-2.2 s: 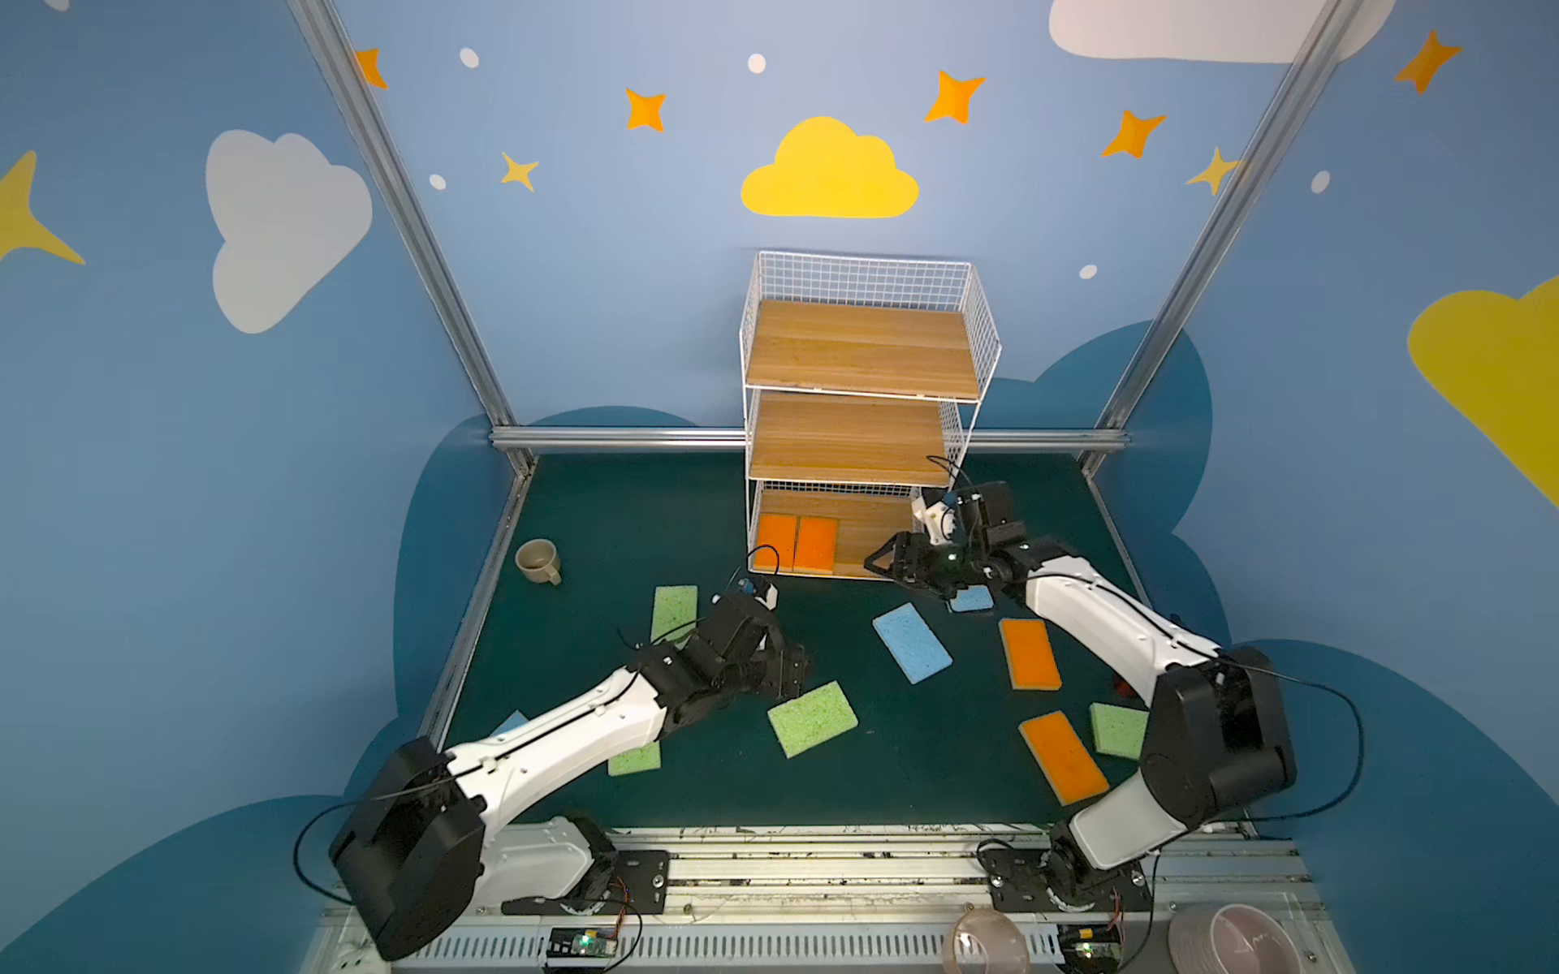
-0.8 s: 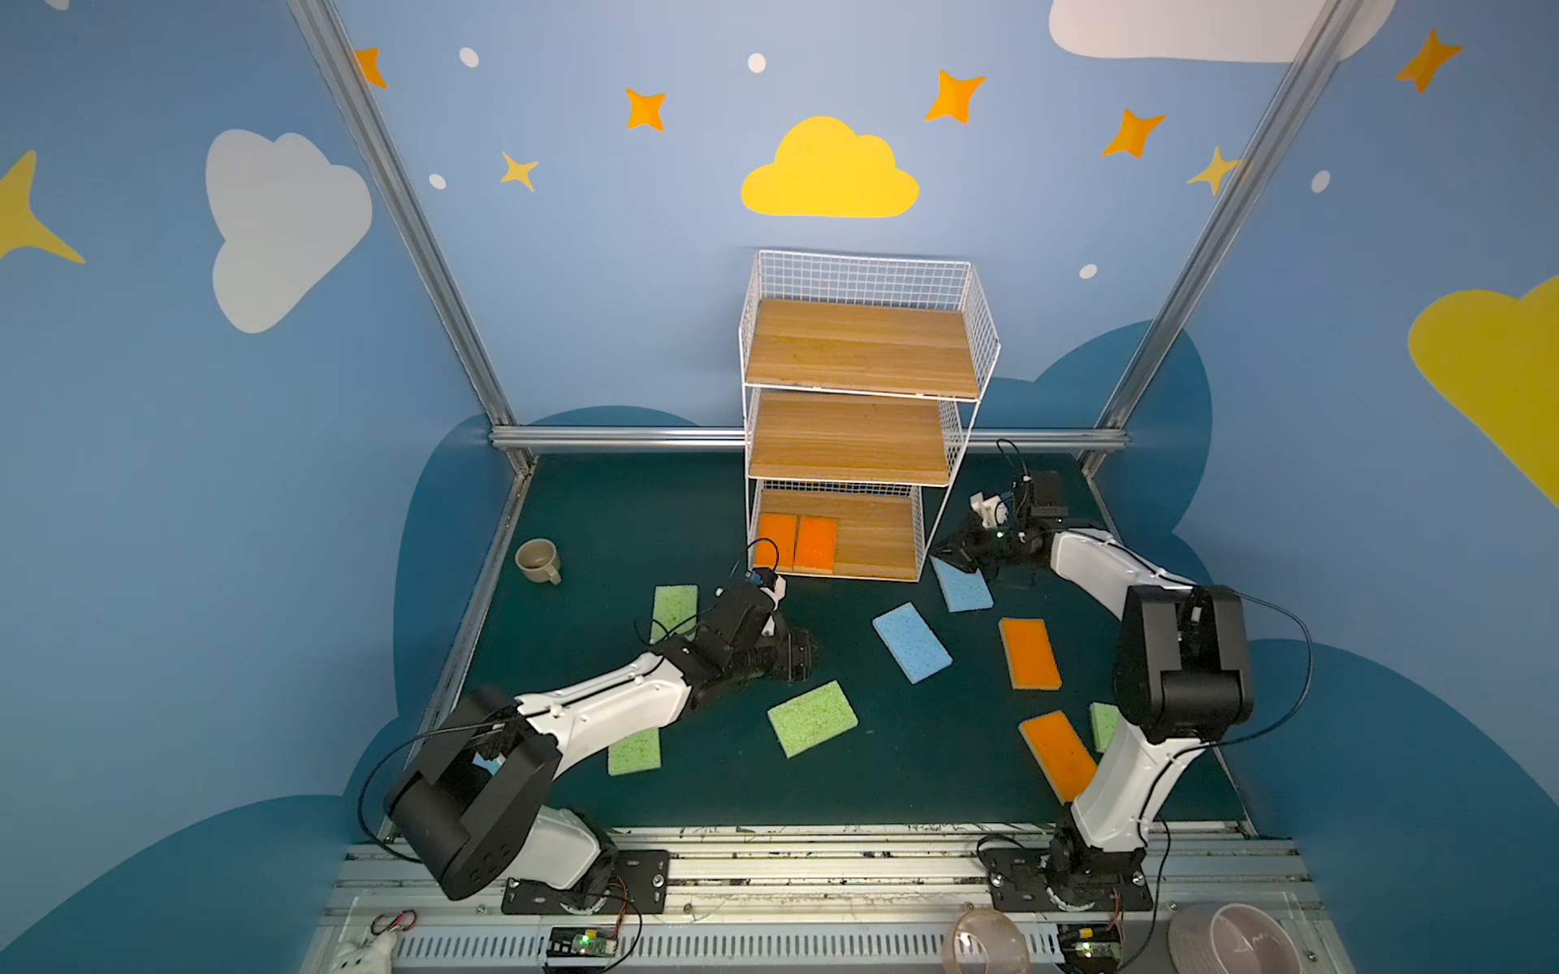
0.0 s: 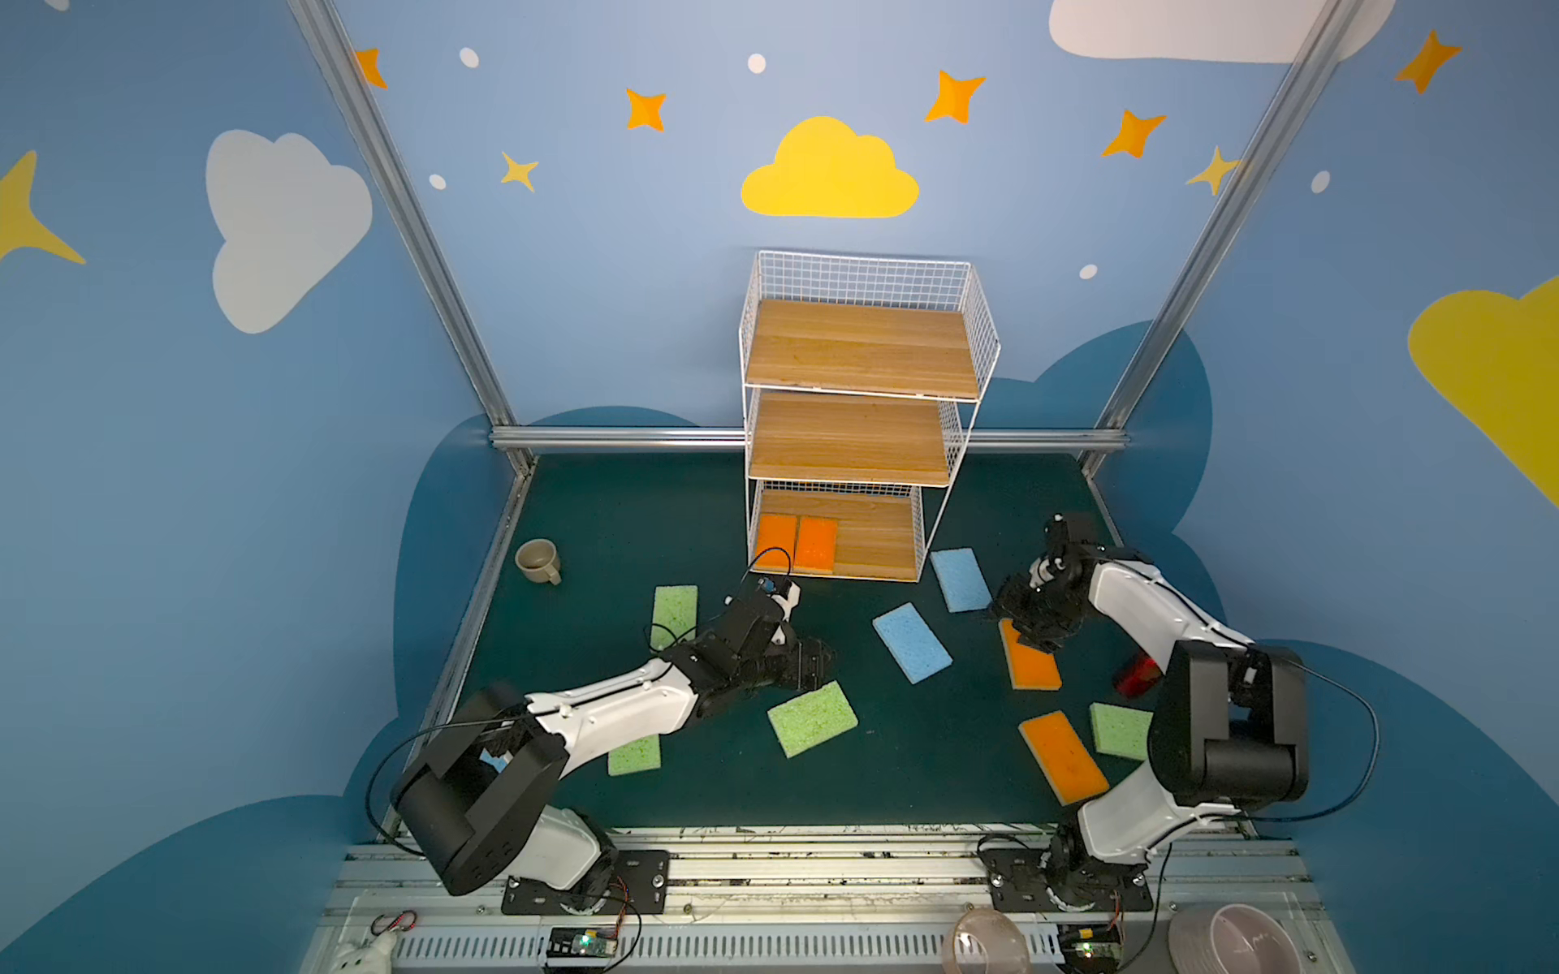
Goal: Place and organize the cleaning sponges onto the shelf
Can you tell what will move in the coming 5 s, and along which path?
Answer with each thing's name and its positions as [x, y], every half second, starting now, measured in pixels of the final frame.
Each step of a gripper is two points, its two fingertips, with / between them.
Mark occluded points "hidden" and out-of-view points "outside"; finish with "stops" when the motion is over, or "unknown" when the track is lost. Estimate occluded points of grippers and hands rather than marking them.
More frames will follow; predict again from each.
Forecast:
orange sponge: [1028, 653] [1027, 653] [1023, 653] [1023, 653] [1006, 649] [940, 637] [879, 648] [860, 655] hidden hidden [865, 650]
left gripper: [828, 645]/[826, 682] [825, 651]/[820, 690] [814, 655]/[810, 695] [804, 656]/[801, 699] [803, 657]/[799, 696] [789, 648]/[790, 687] [775, 642]/[777, 681] [758, 640]/[762, 679] [751, 643]/[756, 681] stops
right gripper: [1001, 609]/[1033, 648] [1003, 638]/[1052, 666] [999, 638]/[1051, 659] [987, 626]/[1044, 652] [977, 638]/[1034, 651] [922, 640]/[967, 652] [862, 639]/[906, 649] [834, 666]/[875, 680] [839, 680]/[878, 695] [836, 694]/[877, 709] [835, 699]/[877, 713]

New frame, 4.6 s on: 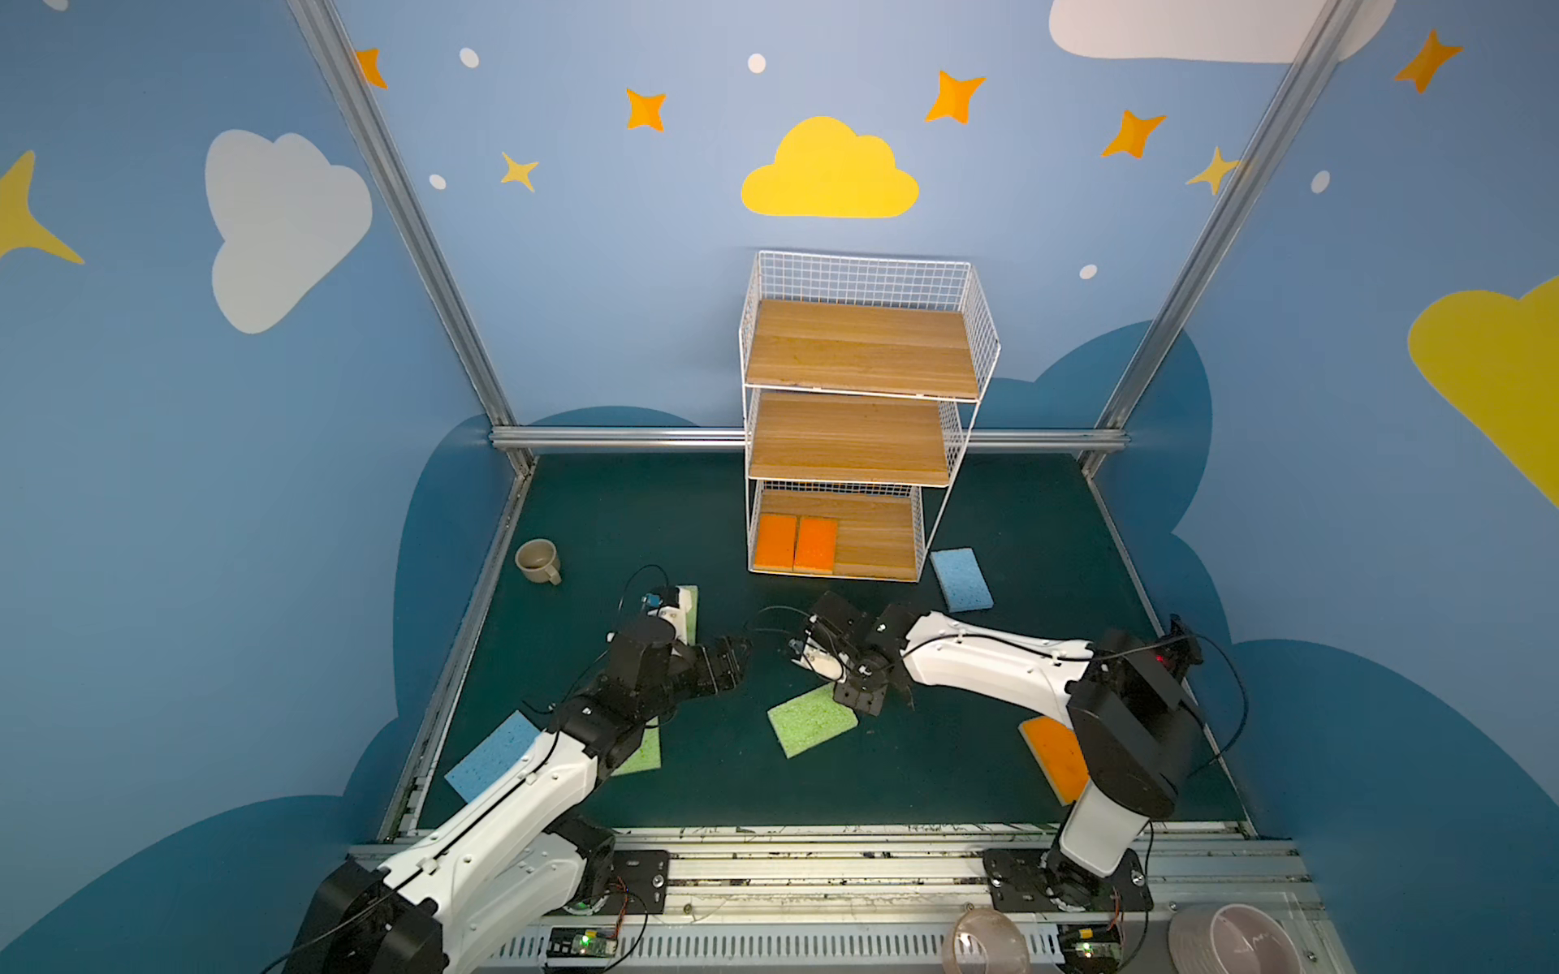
orange sponge: hidden [865, 650] [867, 643] [865, 601] [859, 583] [853, 565] [850, 548] stops
right gripper: [835, 696]/[877, 711] [835, 699]/[877, 713] [838, 696]/[882, 711] [838, 653]/[887, 665] [836, 628]/[883, 640] [834, 604]/[879, 616] [831, 585]/[873, 597] [828, 585]/[869, 597] [825, 588]/[866, 600] [831, 594]/[870, 611] [843, 601]/[879, 626]

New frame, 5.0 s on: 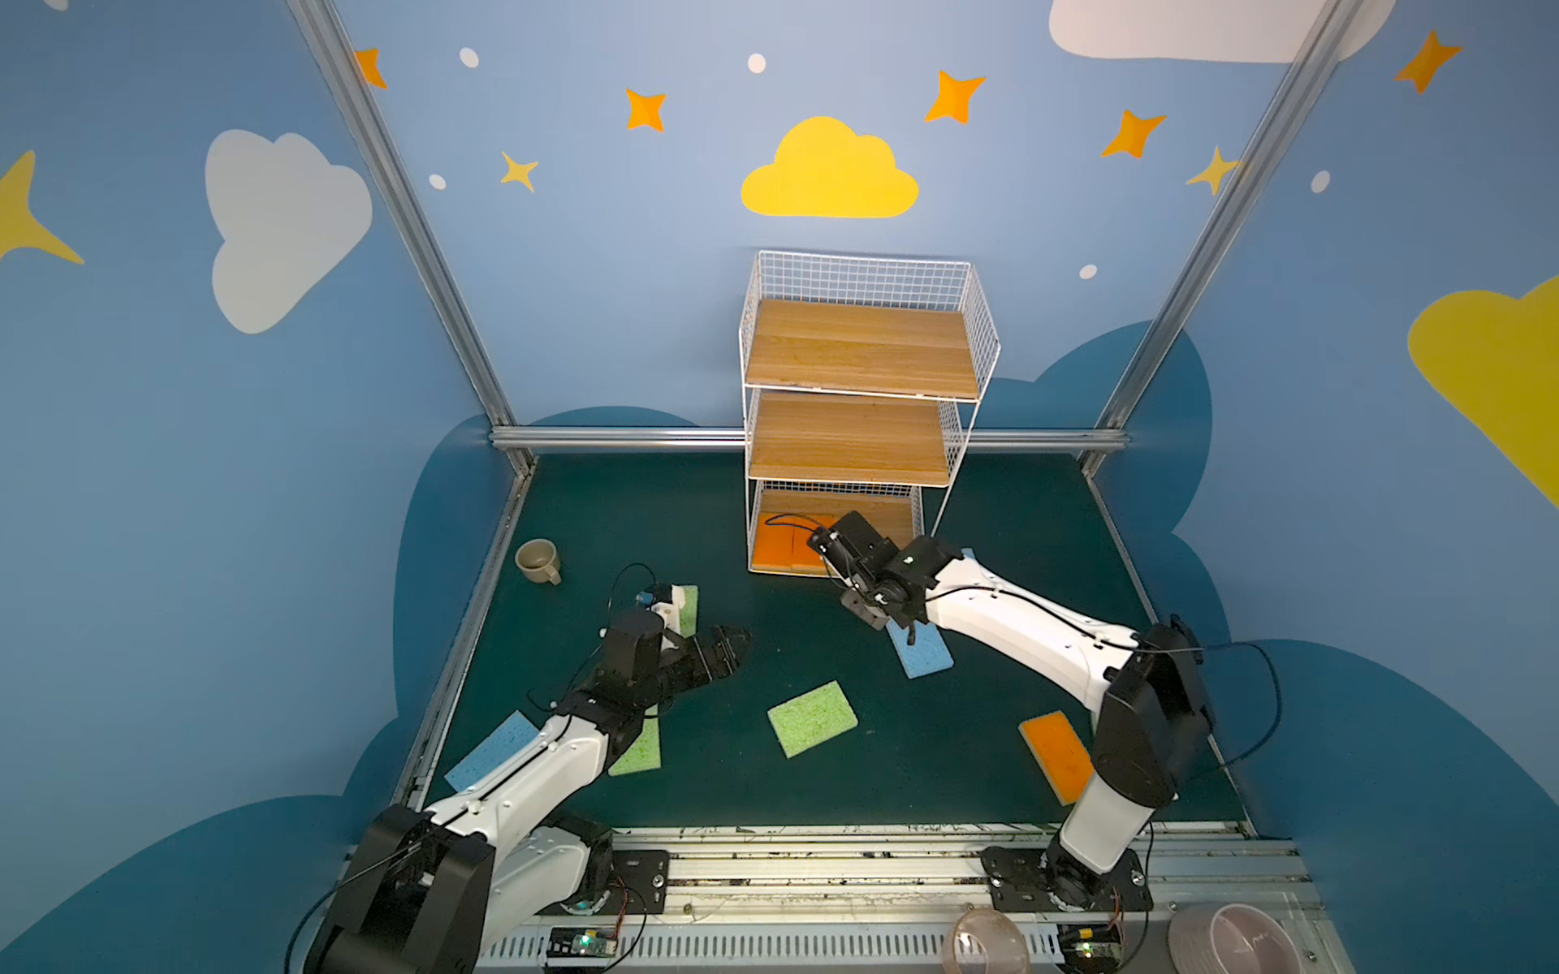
orange sponge: [1062, 757] [1062, 757] [1062, 757] [1057, 745] [979, 684] [901, 623] [891, 633] [880, 643] [870, 653] stops
left gripper: [738, 628]/[748, 665] [801, 648]/[799, 689] [826, 667]/[818, 704] [831, 670]/[823, 706] [792, 653]/[789, 692] [753, 636]/[755, 677] [779, 627]/[779, 666] [805, 618]/[802, 656] [831, 609]/[826, 645] [841, 639]/[838, 680] [830, 639]/[829, 680]
right gripper: [843, 601]/[879, 626] [1006, 657]/[1009, 699] [1026, 716]/[1069, 760] [1030, 696]/[1074, 735] [950, 651]/[991, 677] [870, 606]/[909, 618] [879, 618]/[906, 639] [889, 629]/[904, 659] [899, 640]/[901, 679] [895, 624]/[901, 657] [901, 629]/[907, 662]

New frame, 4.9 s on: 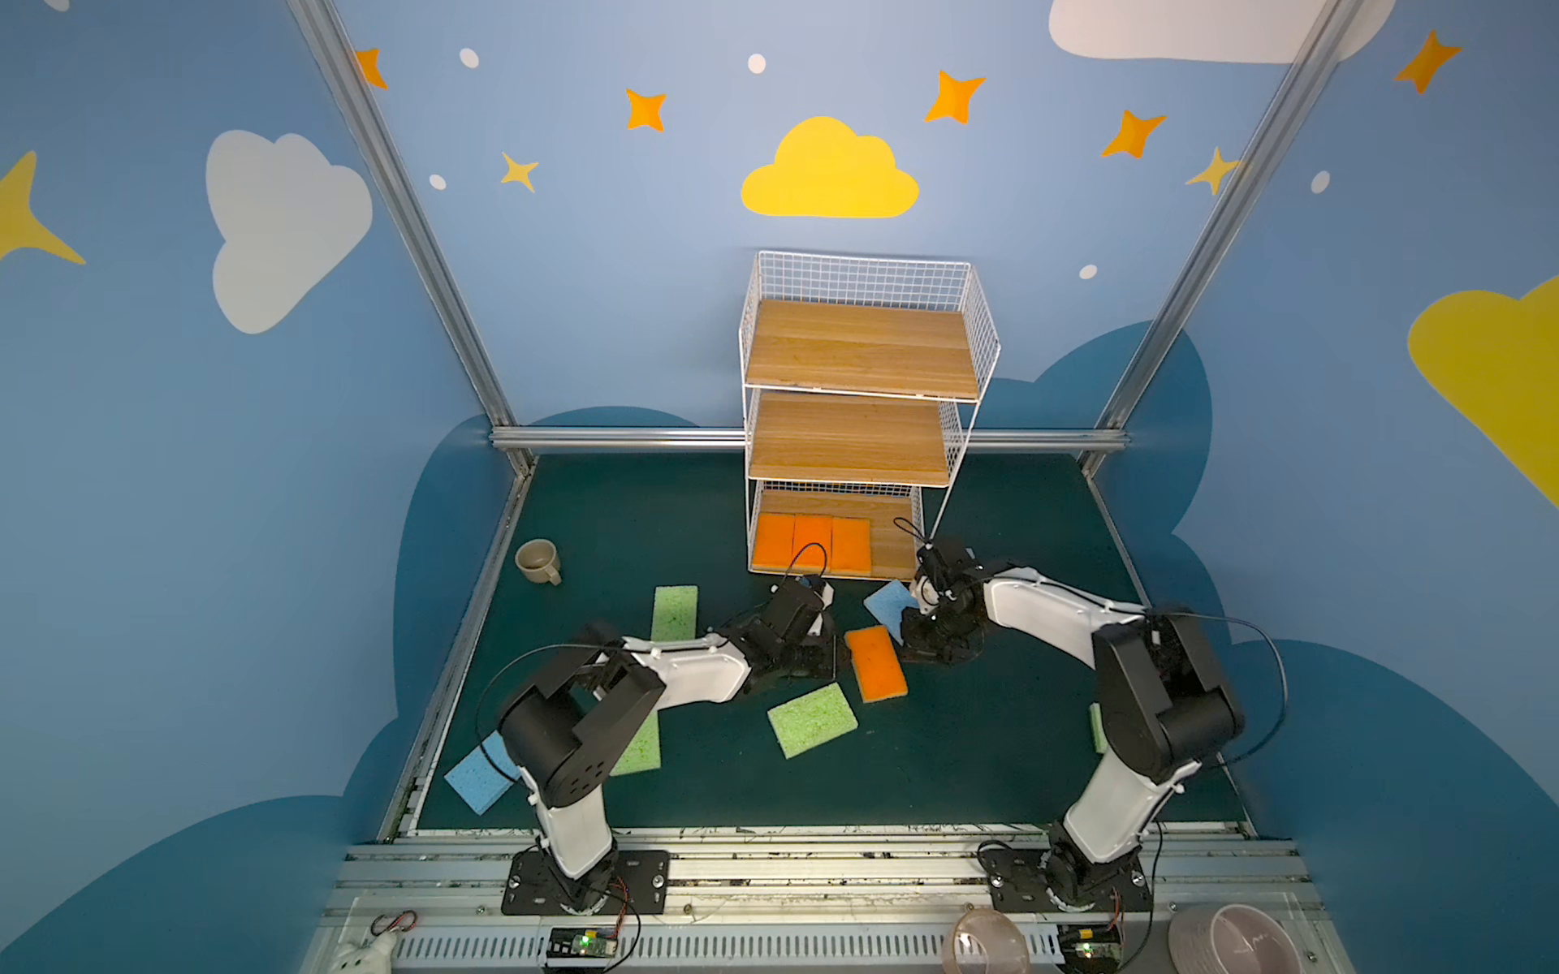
orange sponge: [877, 662] [875, 662] [874, 664] [874, 664] [872, 663] [872, 656] [872, 636] [892, 588] [898, 561] [895, 552] [892, 545]
left gripper: [833, 638]/[833, 679] [816, 645]/[814, 685] [795, 664]/[792, 704] [777, 680]/[775, 721] [777, 682]/[775, 723] [777, 680]/[775, 721] [775, 677]/[773, 719] [767, 669]/[764, 711] stops
right gripper: [904, 623]/[909, 657] [891, 649]/[902, 682] [883, 673]/[906, 699] [879, 693]/[916, 712] [877, 700]/[918, 715] [871, 699]/[912, 714] [873, 685]/[913, 700] [880, 643]/[921, 657] [884, 616]/[923, 630] [884, 604]/[923, 615] [882, 592]/[921, 601]

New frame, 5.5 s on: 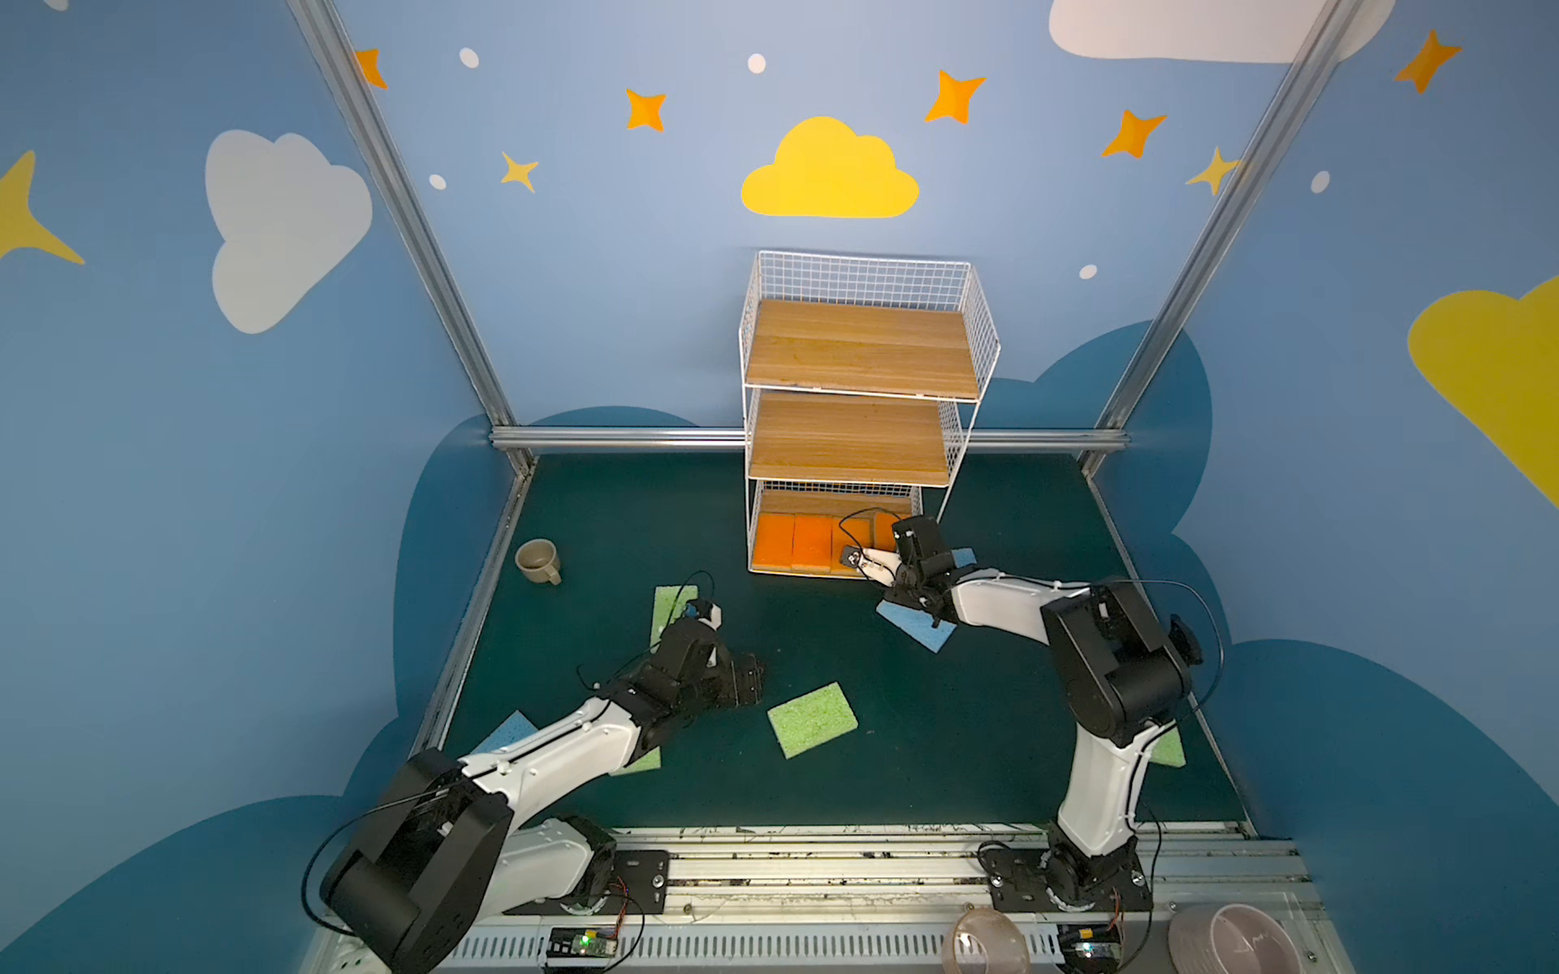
green sponge: [811, 718] [811, 718] [811, 718] [811, 718] [811, 718] [853, 694] [872, 684] [834, 689] [805, 691] stops
left gripper: [763, 657]/[760, 701] [763, 659]/[760, 703] [750, 667]/[745, 709] [760, 713]/[753, 752] [770, 721]/[763, 762] [826, 701]/[818, 733] [848, 677]/[843, 711] [807, 678]/[800, 716] [768, 685]/[761, 724] [754, 692]/[747, 733] [772, 681]/[767, 721]
right gripper: [882, 592]/[921, 601] [882, 594]/[921, 603] [872, 589]/[913, 604] [879, 631]/[899, 657] [870, 677]/[879, 706] [909, 650]/[913, 682] [906, 670]/[926, 692] [857, 691]/[882, 710] [837, 685]/[862, 703] [854, 662]/[876, 682] [858, 673]/[884, 694]

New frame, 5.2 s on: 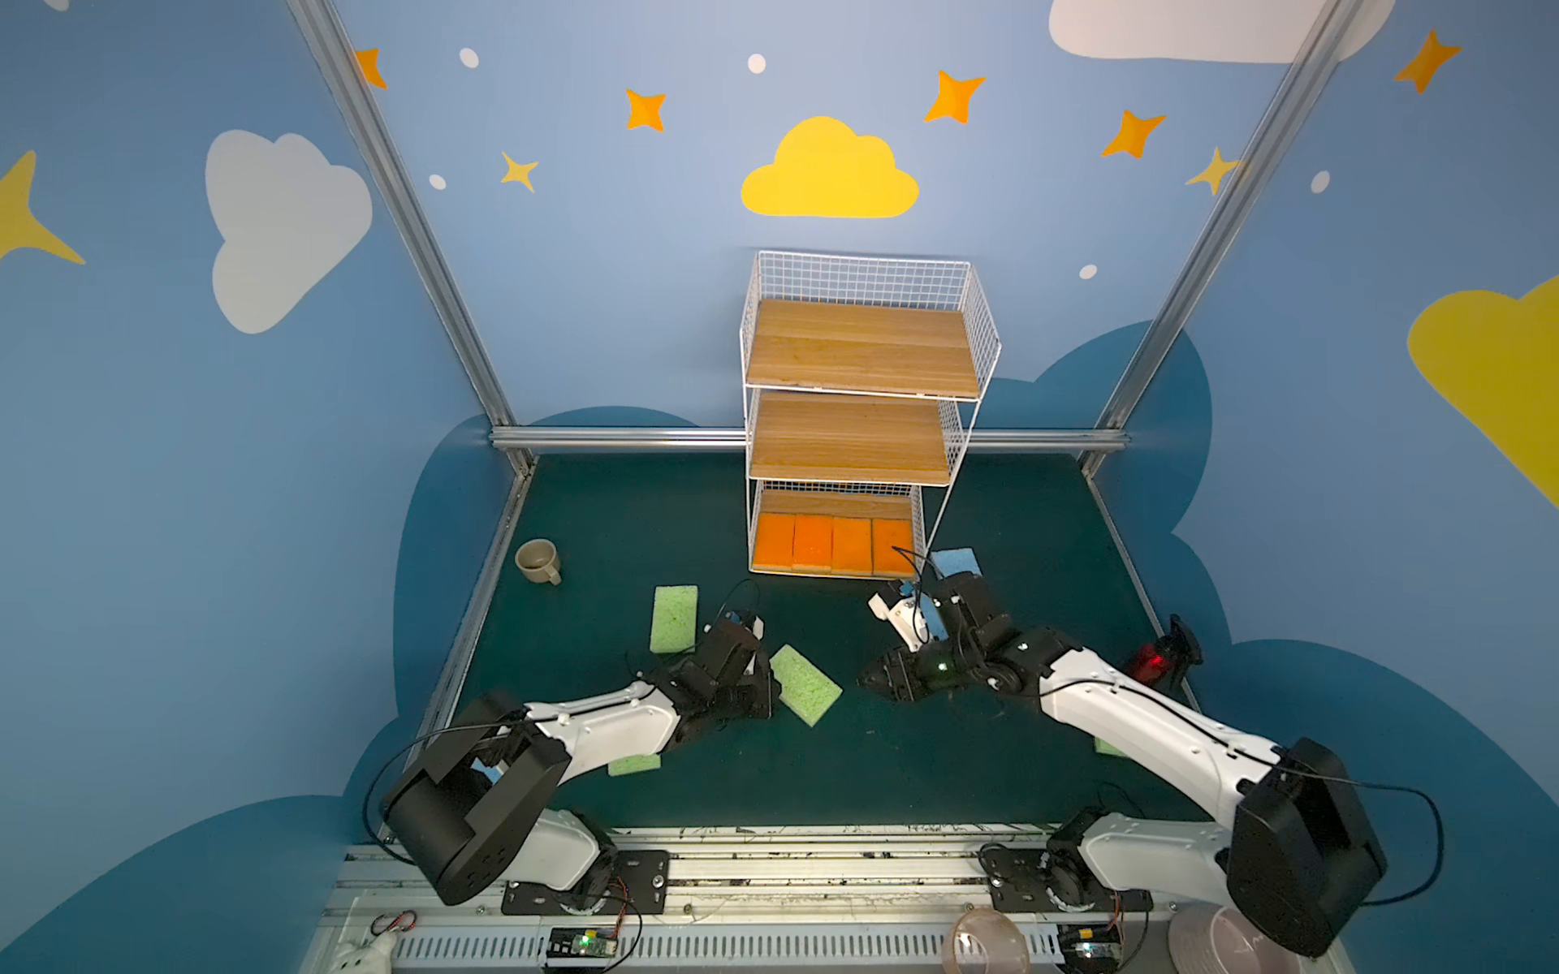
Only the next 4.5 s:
green sponge: [804, 684] [804, 677] [799, 677] [798, 676] [797, 675] [797, 604] [798, 516] [796, 443] [782, 429] [775, 426]
left gripper: [779, 677]/[775, 716] [777, 645]/[772, 679] [748, 674]/[745, 716] [740, 677]/[738, 717] stops
right gripper: [860, 677]/[887, 699] [843, 728]/[887, 757] [823, 723]/[862, 745] [813, 718]/[852, 735] [803, 712]/[842, 725] [798, 654]/[838, 668] [795, 583]/[835, 598] [789, 522]/[830, 539] [777, 502]/[816, 516] [767, 497]/[806, 511]

